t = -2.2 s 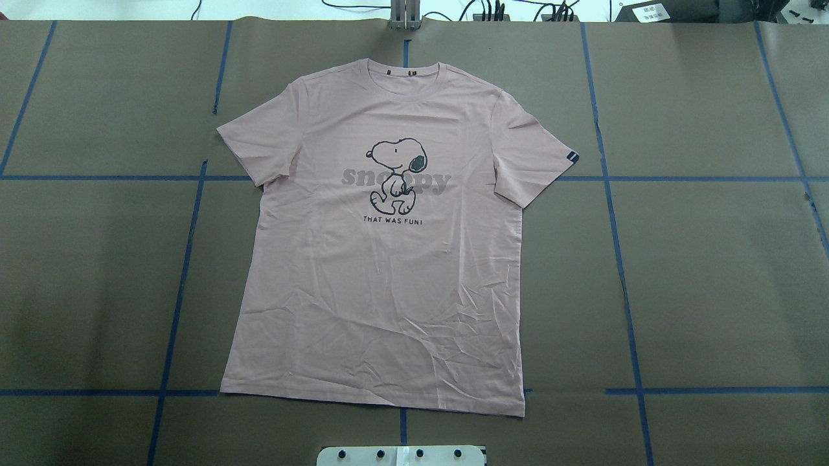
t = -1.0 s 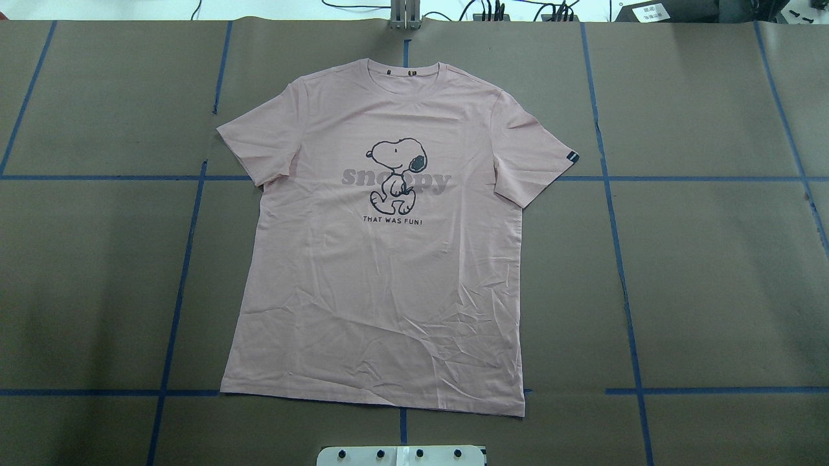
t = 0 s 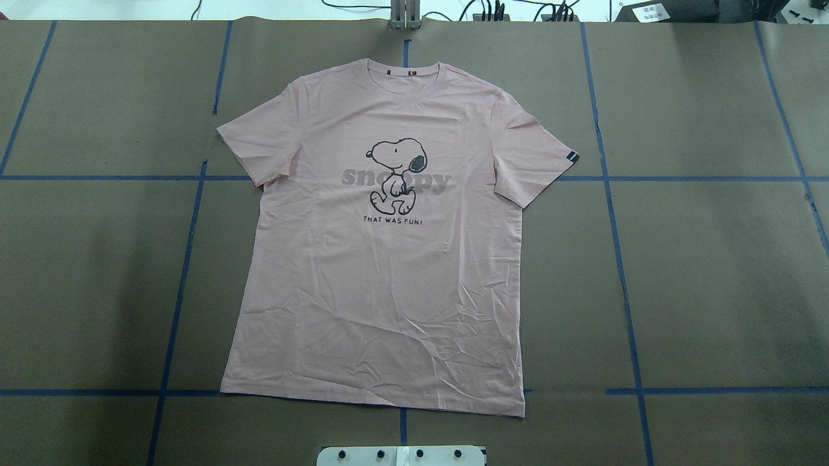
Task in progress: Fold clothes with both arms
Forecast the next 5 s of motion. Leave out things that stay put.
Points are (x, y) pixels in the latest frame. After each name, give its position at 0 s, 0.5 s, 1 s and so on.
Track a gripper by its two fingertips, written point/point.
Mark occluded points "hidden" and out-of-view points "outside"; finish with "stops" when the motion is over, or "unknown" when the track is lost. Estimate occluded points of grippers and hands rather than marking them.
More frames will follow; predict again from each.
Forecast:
robot's right gripper: outside (709, 56)/(762, 52) (597, 73)/(643, 74) (564, 116)/(597, 118) (566, 140)/(591, 140) (564, 150)/(588, 150) (562, 150)/(586, 150) (562, 152)/(585, 152) (564, 152)/(580, 152) (564, 150)/(575, 150) (560, 144)/(561, 144)

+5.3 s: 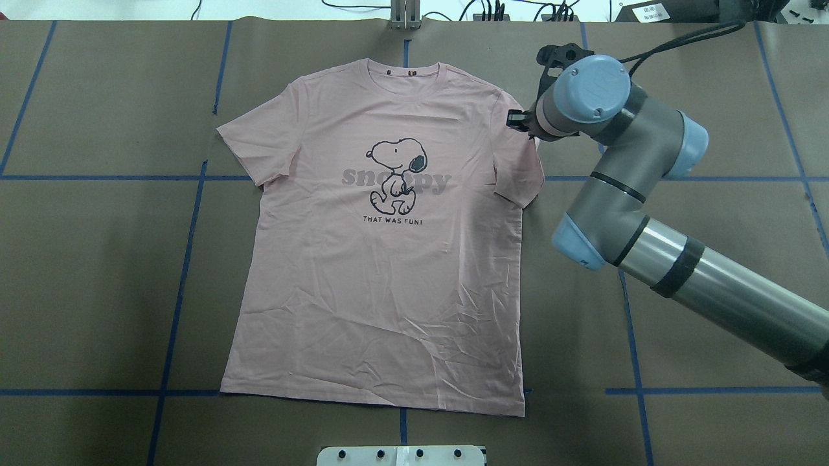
robot's left gripper: outside outside outside outside outside outside/(10, 93) (91, 88)/(129, 95) (166, 104)/(199, 104) (200, 122)/(227, 122) (210, 126)/(233, 127) (214, 127)/(236, 128)
robot's right gripper: (531, 132)/(532, 132) (480, 121)/(481, 121) (465, 121)/(467, 122) (455, 107)/(484, 109) (518, 80)/(567, 76) (668, 87)/(714, 74) (760, 95)/(804, 82) (766, 97)/(810, 84) stops

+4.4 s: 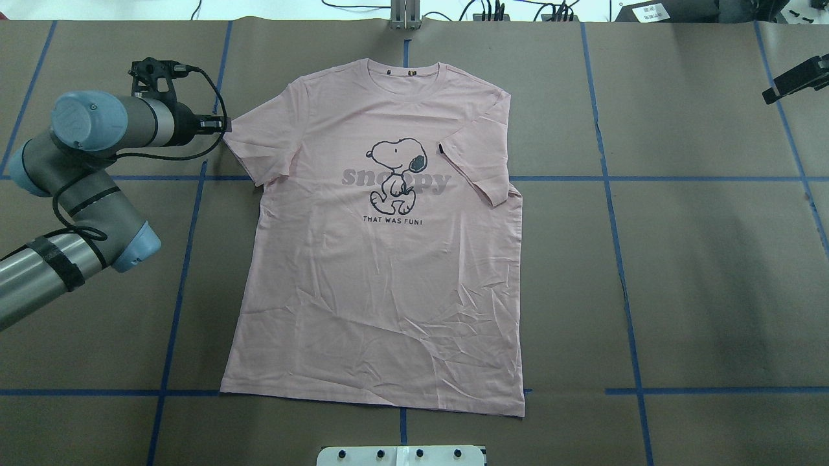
robot's left gripper: (209, 126)/(231, 126) (213, 127)/(236, 127) (218, 130)/(238, 130) (228, 130)/(231, 130) (244, 117)/(245, 117) (294, 114)/(294, 114) (323, 112)/(324, 112) (317, 113)/(338, 113) (286, 129)/(333, 133) (251, 161)/(300, 166) (224, 248)/(274, 253)
robot's right gripper: (767, 98)/(811, 85) (768, 99)/(812, 86) (769, 101)/(814, 88) (770, 103)/(815, 91) (770, 103)/(815, 91) (770, 102)/(815, 90) (769, 100)/(814, 89) (765, 94)/(811, 84) (692, 114)/(742, 113) (597, 221)/(652, 228) (544, 334)/(601, 342)

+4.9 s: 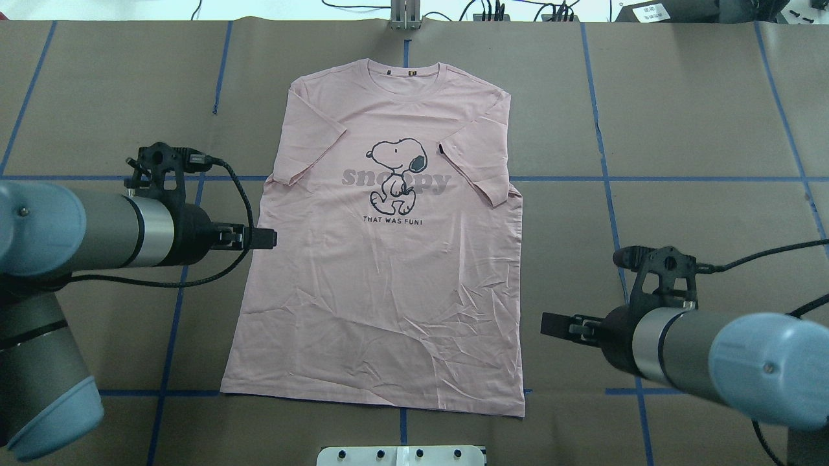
robot's left gripper: (225, 235)/(274, 240) (220, 305)/(264, 308) (223, 342)/(258, 346) (218, 366)/(247, 368) (217, 374)/(244, 375) (219, 379)/(244, 380) (221, 380)/(243, 381) (222, 381)/(242, 382) (226, 383)/(239, 383) (236, 384)/(236, 385) (241, 384)/(242, 384)
robot's right gripper: (548, 322)/(605, 331) (533, 357)/(590, 364) (531, 358)/(588, 365) (531, 357)/(588, 365) (531, 356)/(587, 364) (530, 356)/(587, 364) (531, 356)/(587, 364) (530, 356)/(586, 364) (529, 357)/(585, 365) (521, 358)/(576, 366) (495, 370)/(539, 381)

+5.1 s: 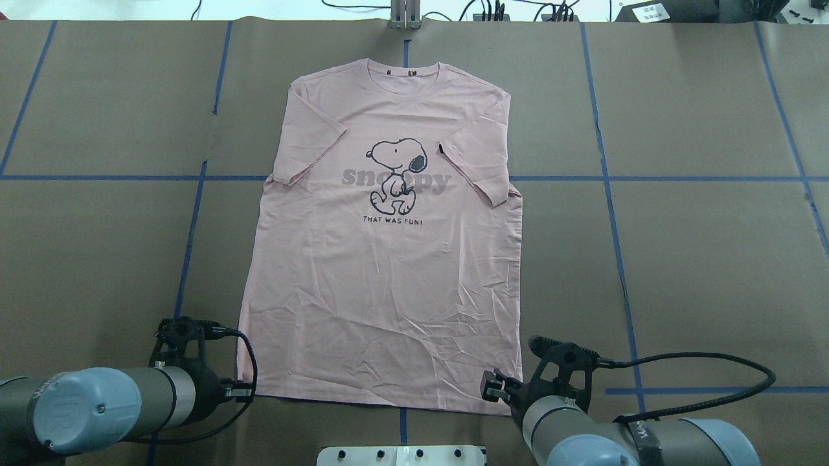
pink Snoopy T-shirt: (387, 243) (387, 243) (387, 243) (388, 243) (388, 243) (390, 268) (391, 309) (399, 287) (394, 245) (391, 235) (390, 233)
robot's left gripper: (242, 384)/(243, 384) (245, 385)/(246, 386) (245, 385)/(246, 386) (246, 385)/(246, 386) (246, 385)/(247, 385) (251, 394)/(252, 394) (213, 424)/(214, 424) (245, 339)/(247, 339) (254, 195)/(255, 195) (256, 161)/(257, 162) (254, 163)/(255, 163)
robot's right gripper: (497, 375)/(536, 385) (504, 397)/(532, 404) (507, 399)/(534, 406) (510, 399)/(530, 405) (518, 400)/(519, 401) (522, 392)/(523, 392) (586, 401)/(587, 401) (573, 345)/(574, 345) (523, 207)/(524, 207) (501, 155)/(502, 155) (500, 157)/(501, 157)

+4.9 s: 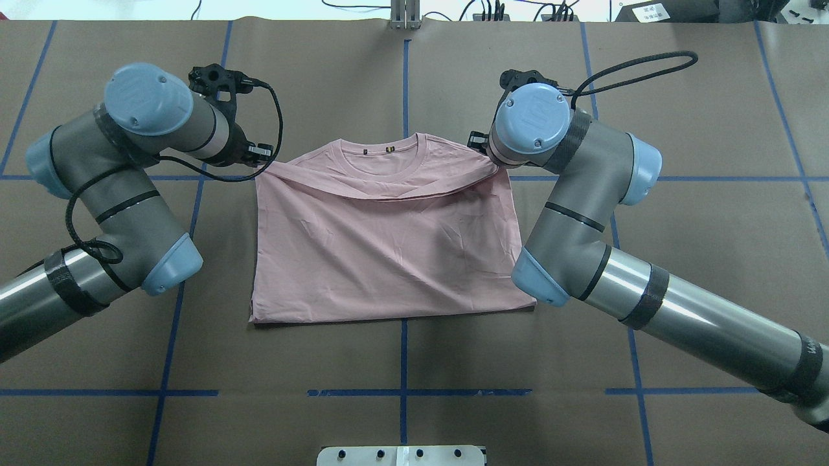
pink Snoopy T-shirt: (390, 233) (389, 231) (389, 230) (389, 230) (389, 230) (389, 230) (389, 230) (389, 230) (388, 230) (384, 229) (370, 222)
robot's left gripper: (255, 162)/(255, 162) (252, 166)/(253, 166) (250, 161)/(267, 164) (233, 213)/(279, 218) (251, 285)/(287, 285) (241, 301)/(275, 301) (244, 306)/(273, 306) (248, 314)/(274, 314) (257, 316)/(266, 316) (250, 313)/(251, 313) (217, 256)/(218, 256)
robot's right gripper: (499, 156)/(500, 156) (506, 159)/(507, 160) (496, 150)/(520, 153) (499, 149)/(547, 153) stops

